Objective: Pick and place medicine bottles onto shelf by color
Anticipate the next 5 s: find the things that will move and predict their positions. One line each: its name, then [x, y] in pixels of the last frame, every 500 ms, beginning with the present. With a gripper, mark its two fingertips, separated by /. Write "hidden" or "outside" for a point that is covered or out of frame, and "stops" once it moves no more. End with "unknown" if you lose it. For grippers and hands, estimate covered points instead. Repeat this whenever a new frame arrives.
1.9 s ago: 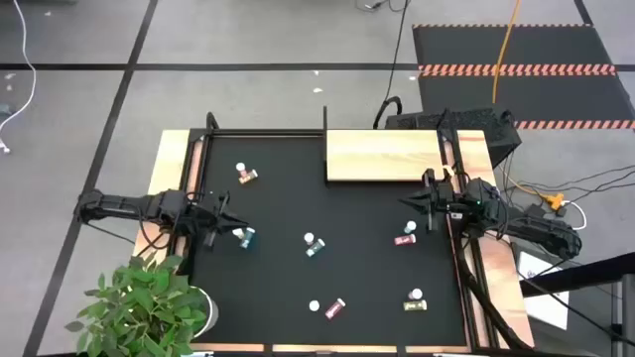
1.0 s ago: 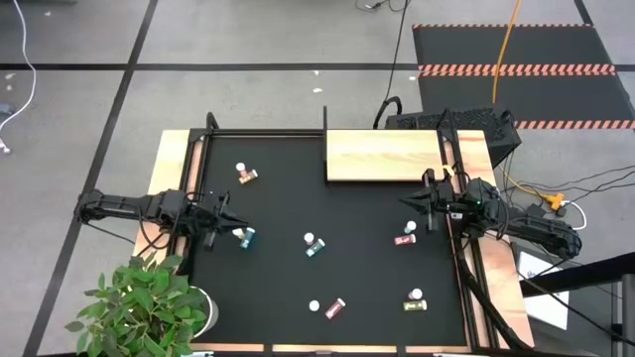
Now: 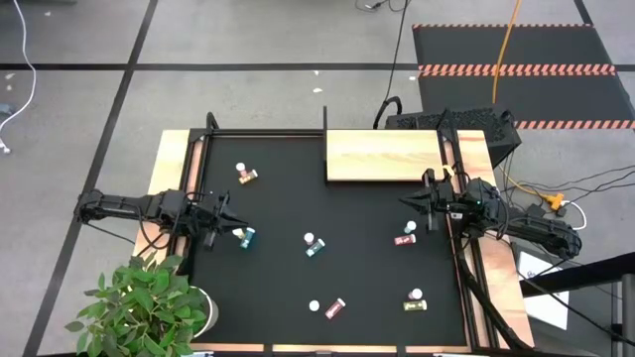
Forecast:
left gripper: [248, 223]/[248, 225] [248, 222]/[248, 224] [245, 214]/[245, 216] [235, 193]/[236, 195] [242, 179]/[242, 181] [259, 174]/[259, 177] [255, 165]/[256, 172] [244, 161]/[250, 170] [241, 167]/[254, 173] [238, 167]/[253, 172] [237, 170]/[251, 173]
right gripper: [399, 198]/[399, 200] [403, 178]/[402, 180] [405, 163]/[404, 165] [397, 169]/[396, 171] [386, 178]/[386, 180] [372, 182]/[372, 188] [363, 165]/[361, 171] [363, 144]/[359, 149] [369, 139]/[364, 144] [371, 136]/[366, 141] [372, 135]/[367, 140]

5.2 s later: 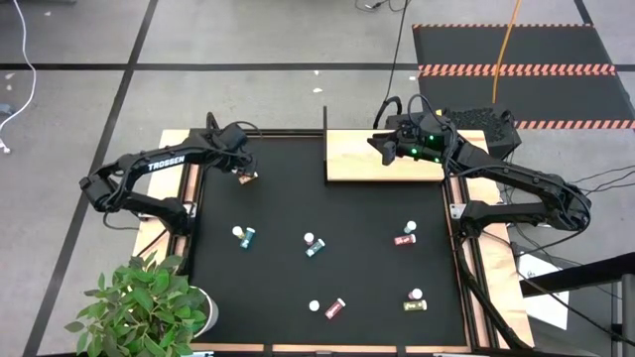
pink medicine bottle: [242, 171] [243, 173] [244, 173] hidden hidden hidden [355, 117] [358, 138] [362, 152] [363, 152] [368, 141]
left gripper: [236, 173]/[251, 175] [239, 174]/[248, 175] [240, 174]/[249, 175] [258, 149]/[265, 152] [288, 109]/[292, 115] [321, 92]/[322, 100] [353, 112]/[351, 120] [357, 132]/[353, 139] [361, 147]/[357, 154] [360, 142]/[358, 151] [360, 119]/[362, 138]
right gripper: [372, 135]/[367, 140] [371, 136]/[366, 141] [371, 136]/[366, 141] [375, 136]/[370, 141] [381, 134]/[376, 140] [386, 132]/[381, 139] [384, 132]/[381, 141] [372, 141]/[369, 155] [365, 149]/[362, 161] [366, 152]/[362, 160] [369, 141]/[363, 148]

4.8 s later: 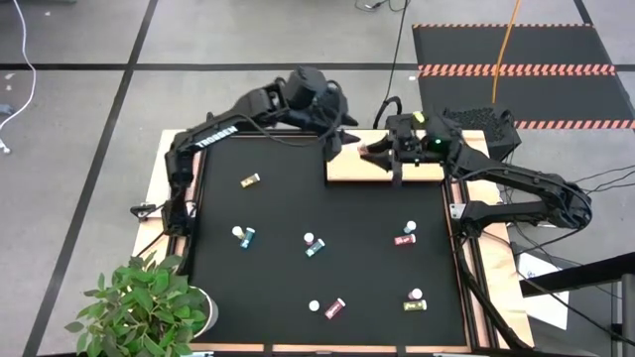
pink medicine bottle: [365, 152] [373, 126] [374, 126] [372, 125] [364, 122] [360, 123] [360, 128] [360, 128] [359, 128] [357, 128] [351, 128]
left gripper: [358, 123]/[360, 139] [363, 112]/[365, 136] [370, 116]/[370, 135] [374, 120]/[373, 133] [366, 120]/[365, 129] [362, 123]/[360, 129] [361, 128]/[359, 134] [361, 128]/[359, 134] [360, 127]/[358, 135] [350, 123]/[348, 134] [325, 114]/[323, 127]
right gripper: [365, 149]/[360, 156] [375, 129]/[368, 136] [376, 129]/[369, 136] [378, 127]/[372, 135] [384, 118]/[379, 129] [377, 111]/[373, 127] [359, 113]/[356, 133] [358, 119]/[355, 134] [359, 121]/[355, 132] [357, 122]/[353, 131] [352, 122]/[347, 130]

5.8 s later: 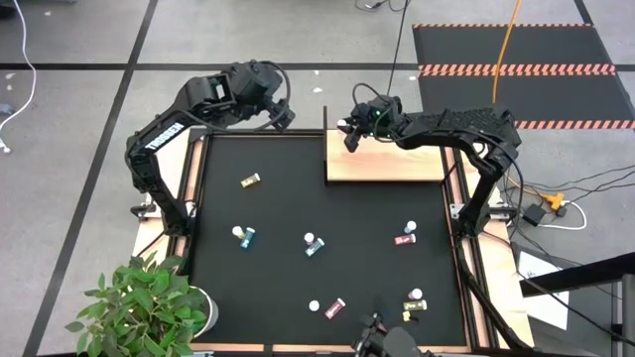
yellow medicine bottle: [250, 180] [250, 180] [250, 180] [250, 180] [250, 180] [250, 180] [250, 180] [250, 180] hidden hidden [284, 157]
left gripper: [284, 100]/[284, 115] [284, 95]/[284, 111] [284, 95]/[284, 111] [282, 90]/[282, 106] [297, 104]/[291, 118] [272, 138]/[272, 152] [248, 173]/[253, 185] [246, 176]/[252, 187] [247, 178]/[251, 184] [253, 169]/[256, 176] [284, 157]/[282, 165]
right gripper: [344, 122]/[338, 129] [343, 124]/[337, 132] [344, 123]/[338, 132] [349, 112]/[342, 125] [380, 96]/[371, 109] [384, 106]/[376, 119] [388, 115]/[381, 128] [386, 114]/[379, 126] [383, 116]/[377, 127] [374, 118]/[370, 128] [350, 131]/[350, 145]

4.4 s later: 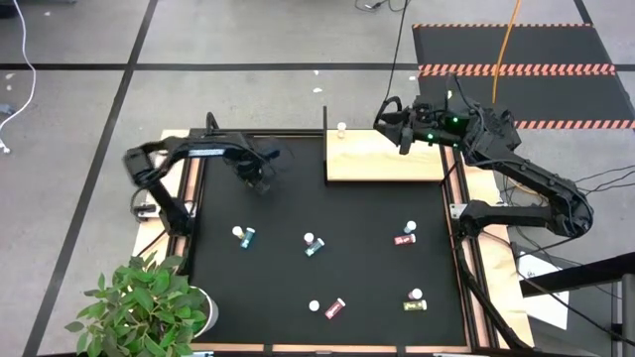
yellow medicine bottle: hidden [278, 153] [307, 175] [311, 177] [316, 179] [320, 181] [320, 181] [324, 171] [343, 145] [361, 125] [361, 126]
left gripper: [247, 174]/[251, 179] [278, 153]/[276, 161] [307, 176]/[306, 183] [312, 178]/[311, 186] [316, 179]/[317, 189] [321, 181]/[322, 191] [319, 180]/[323, 193] [319, 178]/[323, 194] [318, 170]/[321, 190] [313, 159]/[317, 179] [311, 153]/[316, 174]
right gripper: [379, 116]/[374, 126] [356, 124]/[355, 137] [327, 158]/[327, 178] [326, 163]/[326, 180] [325, 168]/[324, 182] [323, 173]/[322, 184] [323, 173]/[322, 184] [328, 162]/[326, 174] [347, 135]/[342, 146] [365, 118]/[357, 127] [365, 120]/[357, 127]

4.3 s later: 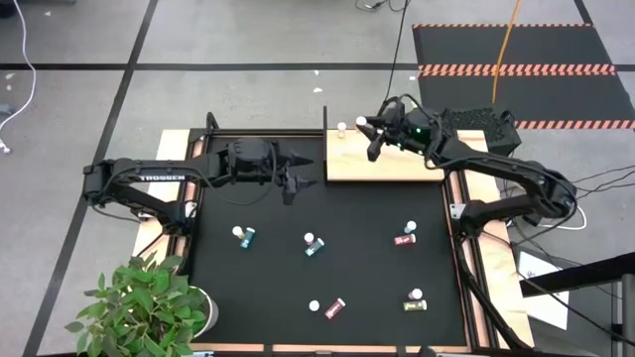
left gripper: [314, 161]/[317, 181] [312, 155]/[317, 176] [310, 150]/[316, 171] [309, 147]/[316, 167] [308, 146]/[315, 165] [307, 145]/[315, 165] [306, 145]/[315, 165] [293, 146]/[303, 165] [280, 155]/[288, 171] [269, 171]/[275, 188] [258, 188]/[262, 204]
right gripper: [365, 118]/[357, 127] [365, 119]/[357, 127] [365, 120]/[357, 128] [366, 121]/[357, 128] [367, 122]/[358, 128] [369, 120]/[358, 127] [373, 105]/[362, 113] [362, 108]/[354, 119] [353, 114]/[347, 127] [354, 120]/[349, 131] [354, 126]/[351, 135]

